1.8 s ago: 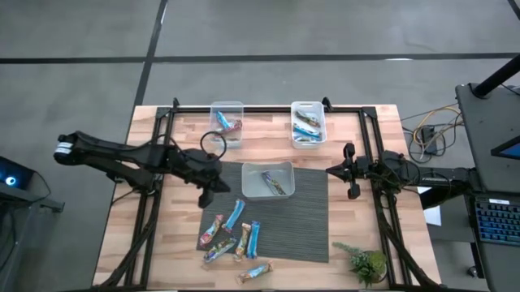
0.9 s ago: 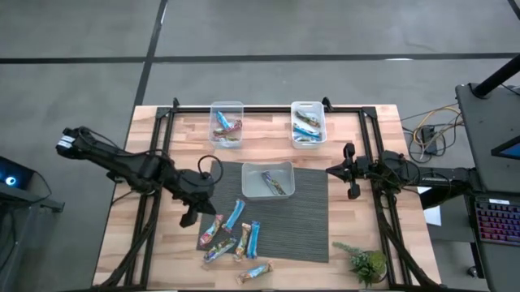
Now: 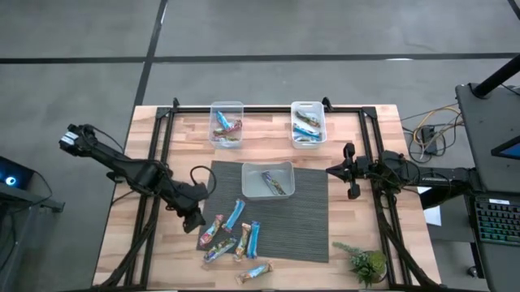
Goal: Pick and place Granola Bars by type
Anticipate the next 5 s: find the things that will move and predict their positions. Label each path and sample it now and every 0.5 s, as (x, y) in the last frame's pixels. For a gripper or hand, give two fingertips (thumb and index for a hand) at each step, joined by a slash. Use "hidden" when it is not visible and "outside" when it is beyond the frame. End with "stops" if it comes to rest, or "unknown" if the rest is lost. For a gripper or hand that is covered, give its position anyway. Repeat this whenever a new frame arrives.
robot's left gripper: (205, 223)/(205, 223) (215, 224)/(215, 224) (215, 229)/(215, 229) (216, 234)/(216, 234) (215, 236)/(215, 236) (212, 232)/(216, 237) (210, 227)/(217, 236) (211, 229)/(218, 237) stops

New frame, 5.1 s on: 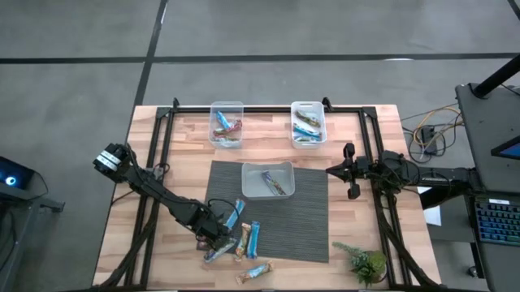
pink granola bar: (211, 230) (211, 230) (211, 230) (211, 231) (211, 229) (212, 222) (218, 204) (223, 186) (232, 148) (228, 123) (226, 111)
robot's left gripper: (210, 232)/(215, 238) (210, 235)/(213, 238) (210, 235)/(214, 238) (210, 236)/(213, 239) (210, 235)/(213, 238) (217, 228)/(219, 230) (223, 207)/(225, 209) (225, 189)/(227, 191) (231, 150)/(233, 152) (226, 123)/(229, 125) (221, 109)/(224, 111)

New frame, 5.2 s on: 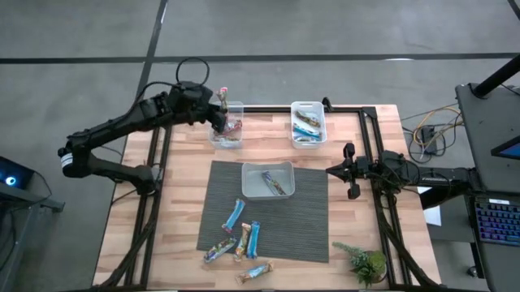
pink granola bar: (225, 105) (230, 91) (231, 95) (231, 104) (232, 111) (233, 116) (235, 121) (237, 124) stops
human hand: outside outside outside outside (212, 288)/(203, 262) (218, 283)/(209, 257) stops
robot's left gripper: (222, 105)/(224, 107) (227, 92)/(230, 94) (234, 95)/(237, 95) (229, 102)/(232, 102) (231, 111)/(234, 112) (231, 117)/(234, 117) (232, 117)/(235, 117) (231, 117)/(238, 118) (231, 117)/(238, 118) (231, 118)/(238, 119) (235, 119)/(235, 119)

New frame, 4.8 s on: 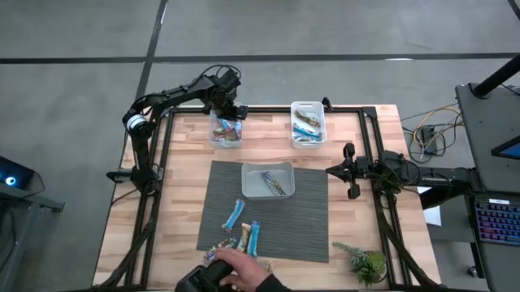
human hand: (220, 283)/(212, 259) (219, 286)/(210, 260) (203, 290)/(191, 279) outside outside outside outside outside outside outside outside
robot's left gripper: (234, 119)/(236, 119) (235, 119)/(235, 119) (235, 111)/(235, 111) (232, 108)/(232, 108) (239, 125)/(239, 125) (242, 159)/(242, 159) (237, 192)/(237, 192) (233, 208)/(233, 208) (229, 203)/(229, 203) (237, 209)/(237, 209) (239, 213)/(239, 213)

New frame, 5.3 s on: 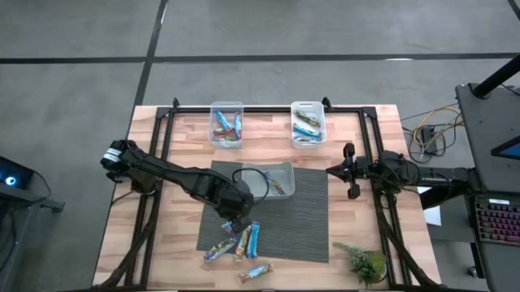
robot's left gripper: (239, 213)/(239, 213) (238, 215)/(238, 215) (238, 216)/(238, 216) (234, 218)/(234, 218) (237, 221)/(237, 221) (239, 222)/(239, 222) (240, 224)/(240, 224) (241, 228)/(241, 228) (242, 227)/(242, 227) (248, 221)/(242, 222) (244, 218)/(237, 218)

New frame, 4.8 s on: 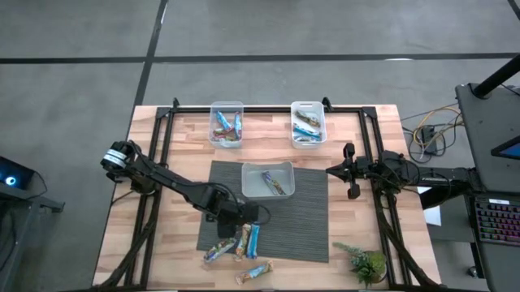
blue granola bar: (234, 215) (234, 215) (234, 215) (234, 215) (234, 215) (234, 215) (234, 216) (234, 219) (235, 220) (242, 216) (254, 191)
robot's left gripper: (247, 218)/(241, 219) (241, 218)/(234, 218) (239, 218)/(232, 218) (240, 220)/(233, 220) (239, 220)/(233, 220) (237, 220)/(235, 220) (236, 220)/(234, 220) (235, 222)/(233, 222) (237, 226)/(235, 226) (244, 220)/(242, 221) (257, 192)/(256, 194)

